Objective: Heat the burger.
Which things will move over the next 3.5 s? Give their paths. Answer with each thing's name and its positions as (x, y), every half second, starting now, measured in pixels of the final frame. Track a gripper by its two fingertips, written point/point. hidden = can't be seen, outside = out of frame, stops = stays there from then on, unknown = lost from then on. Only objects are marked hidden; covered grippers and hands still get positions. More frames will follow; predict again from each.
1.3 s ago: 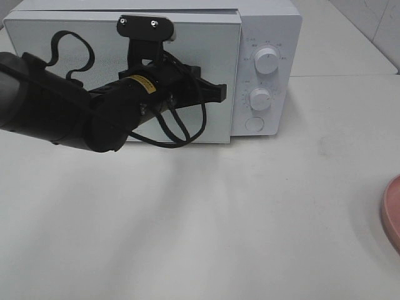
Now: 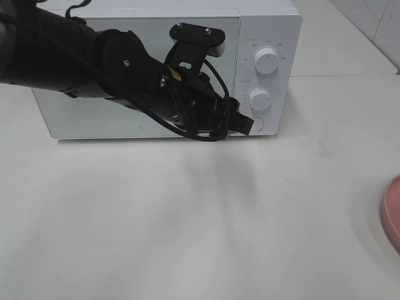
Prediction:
black robot gripper: (252, 122)/(249, 131) (218, 199)/(209, 210) (173, 221)/(162, 231) outside outside outside outside outside

